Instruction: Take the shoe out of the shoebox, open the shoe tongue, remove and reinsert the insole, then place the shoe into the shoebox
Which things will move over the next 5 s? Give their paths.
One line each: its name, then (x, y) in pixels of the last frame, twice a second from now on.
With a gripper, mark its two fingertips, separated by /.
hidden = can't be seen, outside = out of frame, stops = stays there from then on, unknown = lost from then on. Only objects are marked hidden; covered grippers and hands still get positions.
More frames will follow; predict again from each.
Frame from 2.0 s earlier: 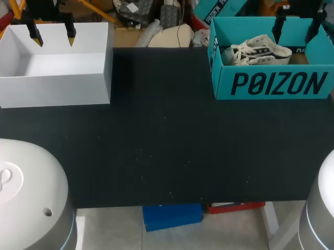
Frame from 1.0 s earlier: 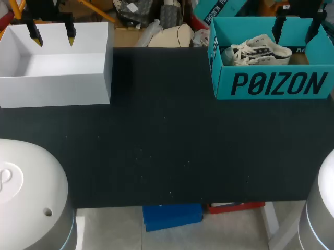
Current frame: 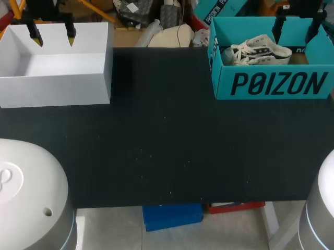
robot's right gripper: (277, 43)/(304, 42) (277, 43)/(304, 42) (277, 43)/(304, 42) (277, 43)/(304, 42) (275, 43)/(299, 36) (279, 49)/(293, 33) (285, 51)/(291, 33) (284, 45)/(284, 36) (274, 57)/(275, 50) (267, 66)/(267, 61) (266, 72)/(266, 68)

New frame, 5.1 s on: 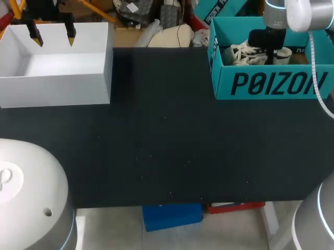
black and white canvas sneaker: (264, 69) (272, 59) (280, 37) (231, 49) (190, 75) (173, 106) (164, 129) (160, 131) (160, 126) stops
robot's right gripper: (266, 71)/(266, 69) (277, 56)/(277, 56) (287, 28)/(287, 28) (238, 29)/(238, 28) (196, 66)/(196, 65) (177, 96)/(177, 95) (170, 123)/(170, 123) (165, 123)/(165, 122) (167, 116)/(167, 116) (170, 111)/(172, 104) (177, 112)/(176, 92)

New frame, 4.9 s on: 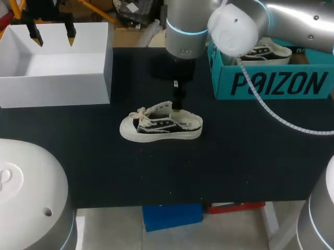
robot's right gripper: (174, 112)/(174, 92) (192, 111)/(187, 90) (195, 111)/(190, 91) (195, 111)/(190, 91) (200, 111)/(195, 91) (202, 108)/(198, 88) (198, 112)/(194, 91) (194, 119)/(191, 98) (192, 130)/(191, 109) (191, 134)/(191, 114) (188, 135)/(188, 116)

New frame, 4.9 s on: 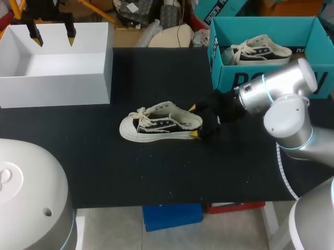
robot's left gripper: (43, 44)/(70, 44) (43, 44)/(70, 44) (43, 44)/(70, 44) (55, 57)/(83, 55) (68, 73)/(96, 69) (75, 77)/(104, 75) (120, 95)/(149, 97) (139, 104)/(166, 107) (150, 111)/(175, 118) (151, 115)/(173, 124) (154, 117)/(164, 121)
robot's right gripper: (189, 135)/(188, 115) (184, 138)/(184, 118) (183, 138)/(183, 121) stops

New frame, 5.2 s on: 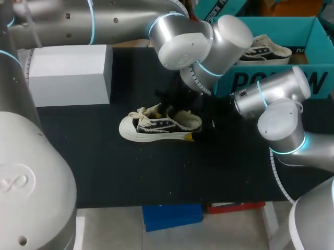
robot's left gripper: (158, 117)/(162, 119) (157, 111)/(158, 111) (136, 108)/(140, 109) (108, 107)/(130, 112) (101, 113)/(125, 119) (111, 103)/(131, 110) (139, 98)/(142, 99) (143, 99)/(143, 99) (152, 102)/(152, 102) (159, 105)/(159, 105) (167, 112)/(167, 112)

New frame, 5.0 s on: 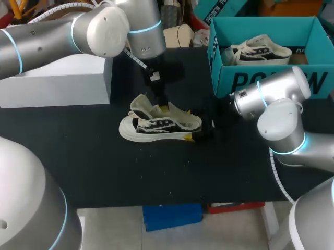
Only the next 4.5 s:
robot's left gripper: (167, 112)/(167, 112) (170, 123)/(170, 123) (172, 134)/(172, 134) (173, 137)/(173, 137) (173, 133)/(173, 138) (170, 131)/(171, 138) (168, 130)/(169, 137) (168, 127)/(170, 136) (167, 125)/(169, 135) (165, 121)/(167, 131)

